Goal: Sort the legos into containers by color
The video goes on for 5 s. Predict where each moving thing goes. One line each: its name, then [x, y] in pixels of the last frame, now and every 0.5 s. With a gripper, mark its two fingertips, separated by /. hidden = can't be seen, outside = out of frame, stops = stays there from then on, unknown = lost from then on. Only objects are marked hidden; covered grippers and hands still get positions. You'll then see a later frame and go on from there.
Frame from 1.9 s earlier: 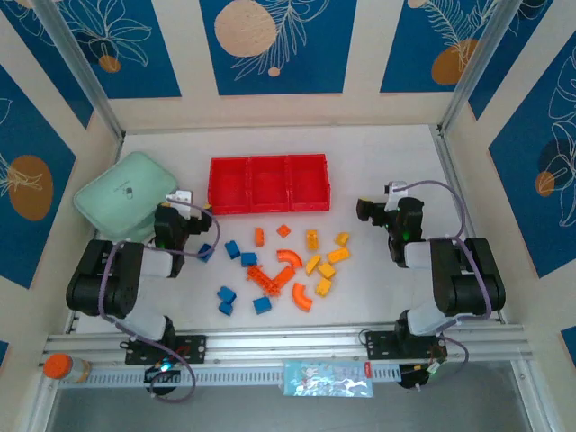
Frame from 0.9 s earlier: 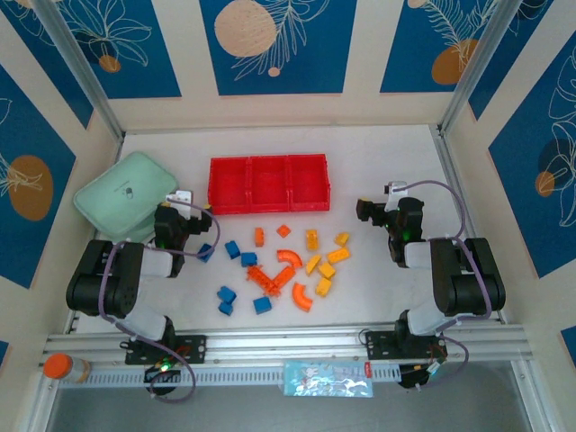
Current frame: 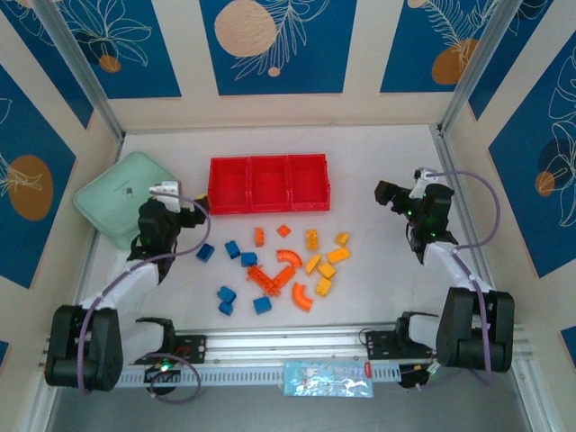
orange rectangular brick: [259, 237] [259, 237] [259, 237] [259, 237] [259, 237] [258, 237] hidden hidden [231, 190] [232, 193] hidden
robot's left gripper: [168, 196]/[200, 196] [172, 211]/[199, 201] [203, 224]/[231, 218] [235, 235]/[262, 235] [248, 235]/[268, 237] [255, 238]/[265, 239] [252, 234]/[259, 235] [227, 194]/[234, 194] [228, 184]/[236, 184] [224, 183]/[239, 183] [245, 216]/[269, 218]
robot's right gripper: [383, 184]/[411, 191] [375, 195]/[397, 209] [332, 216]/[357, 223] [307, 239]/[335, 241] [305, 235]/[334, 237] [307, 235]/[336, 237] [303, 230]/[332, 231] [287, 221]/[314, 222] [284, 213]/[310, 213] [289, 210]/[316, 210] [307, 229]/[334, 231]

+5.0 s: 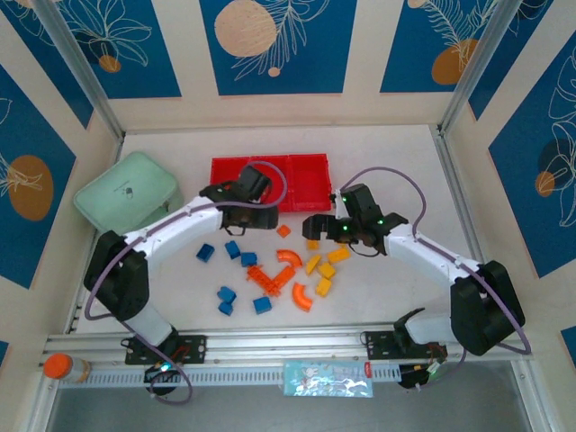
small orange square brick: [284, 231] hidden hidden hidden hidden hidden hidden hidden hidden hidden [237, 179]
robot's left gripper: [246, 217]/[270, 218] [264, 232]/[289, 232] [268, 227]/[293, 227] [267, 229]/[291, 229] [264, 234]/[284, 234] [270, 234]/[285, 234] [273, 234]/[283, 233] [270, 236]/[278, 236] [245, 208]/[253, 207] [232, 182]/[239, 181] [227, 179]/[243, 177]
robot's right gripper: [307, 230]/[334, 231] [321, 229]/[346, 235] [324, 224]/[348, 232] [323, 225]/[347, 232] [322, 224]/[346, 232] [322, 225]/[346, 233] [322, 225]/[345, 233] [317, 224]/[341, 230] [295, 226]/[320, 228] [292, 216]/[318, 219] [294, 213]/[320, 216]

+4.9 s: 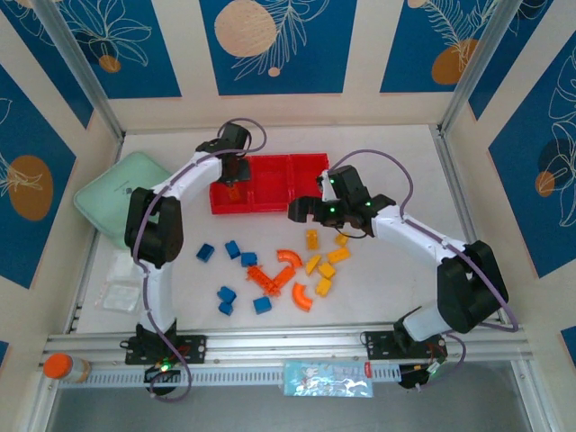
orange curved piece: [290, 257] [290, 257] [290, 257] [290, 257] [291, 257] [292, 256] [290, 247] [254, 203] [239, 187] [232, 180] [229, 177]
robot's left gripper: [226, 177]/[242, 175] [234, 198]/[251, 196] [267, 231]/[284, 233] [271, 250]/[294, 251] [271, 258]/[289, 257] [279, 256]/[287, 255] [280, 249]/[284, 249] [240, 206]/[244, 205] [222, 169]/[226, 168] [218, 166]/[228, 164] [239, 199]/[251, 199]
robot's right gripper: [292, 213]/[318, 216] [299, 222]/[326, 224] [309, 239]/[335, 242] [325, 240]/[350, 248] [327, 240]/[350, 247] [327, 239]/[350, 247] [326, 238]/[350, 245] [308, 238]/[332, 241] [304, 229]/[328, 233] [304, 226]/[329, 229] [307, 238]/[332, 241]

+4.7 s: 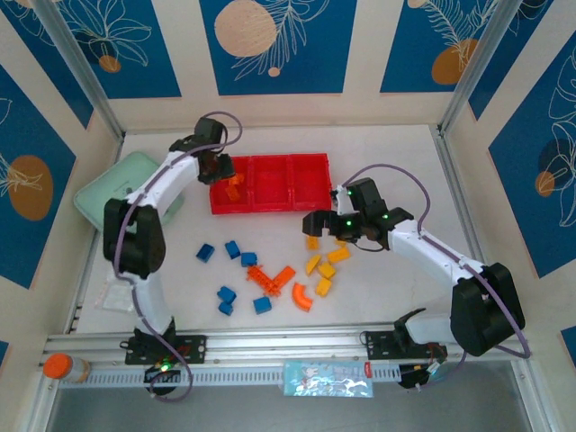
long orange brick: [284, 276] [284, 276] [284, 276] [284, 276] [284, 276] [278, 257] [269, 226] [239, 181] [238, 176] [241, 183] hidden
robot's left gripper: [219, 176]/[230, 173] [252, 222]/[265, 223] [275, 260]/[292, 269] [277, 266]/[295, 277] [279, 267]/[294, 277] [279, 267]/[288, 272] [276, 238]/[285, 241] [237, 175]/[245, 174] [229, 170]/[241, 169] [222, 179]/[240, 177] [238, 239]/[260, 235]
robot's right gripper: [305, 228]/[330, 232] [311, 247]/[336, 250] [317, 263]/[342, 267] [322, 259]/[345, 266] [321, 257]/[344, 265] [322, 257]/[345, 264] [318, 243]/[340, 251] [301, 227]/[323, 233] [299, 222]/[320, 228] [299, 224]/[321, 229] [302, 249]/[325, 252]

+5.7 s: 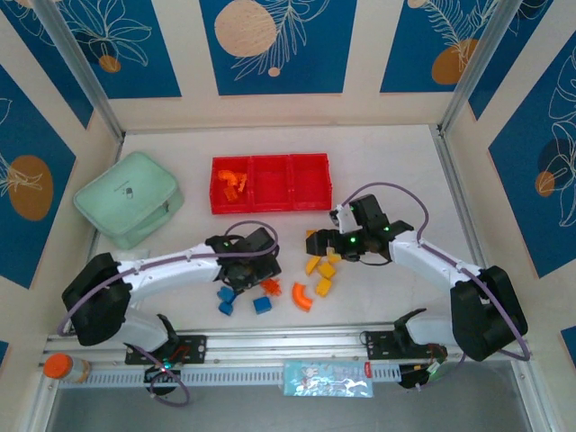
orange chassis piece with pegs: [264, 280] [267, 278] [269, 274] [271, 269] [273, 264] [249, 211] [235, 185] stops
robot's left gripper: [248, 284]/[272, 272] [260, 285]/[281, 274] [266, 273]/[285, 265] [268, 262]/[284, 257] [271, 261]/[280, 259] [251, 205]/[260, 204] [229, 180]/[239, 179] [223, 179]/[239, 179] [244, 207]/[263, 206] [277, 265]/[299, 267] [287, 286]/[309, 289]
robot's right gripper: [308, 250]/[330, 253] [314, 243]/[337, 247] [315, 242]/[337, 247] [315, 242]/[337, 247] [315, 242]/[337, 247] [311, 227]/[333, 232] [303, 218]/[325, 224] [303, 216]/[326, 222] [309, 228]/[333, 233] [316, 249]/[340, 256] [327, 248]/[350, 259]

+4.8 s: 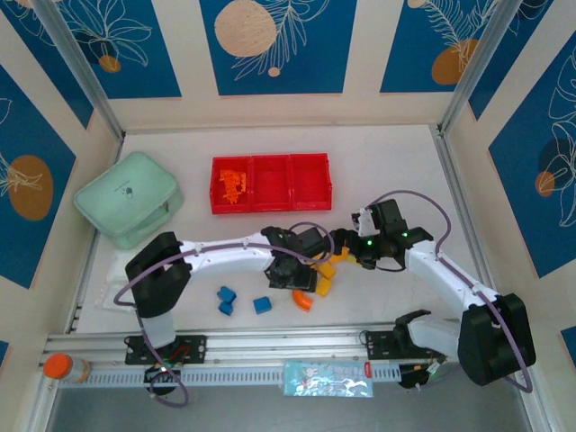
orange curved piece: [301, 298] [301, 298] [277, 258] [253, 218] [237, 187] [233, 174] hidden [233, 174] stops
robot's left gripper: [285, 285]/[307, 288] [289, 287]/[308, 291] [291, 287]/[301, 289] [265, 241]/[275, 242] [223, 169]/[232, 169] [221, 160]/[235, 162] [247, 195]/[267, 196] [285, 234]/[307, 233] [301, 239]/[324, 240] [300, 239]/[315, 241] [302, 238]/[310, 240]
robot's right gripper: [324, 249]/[347, 258] [330, 246]/[352, 258] [330, 245]/[352, 257] [317, 242]/[340, 250] [307, 235]/[330, 242] [304, 226]/[327, 234] [312, 231]/[336, 239] [332, 231]/[355, 243] [338, 230]/[360, 244] stops

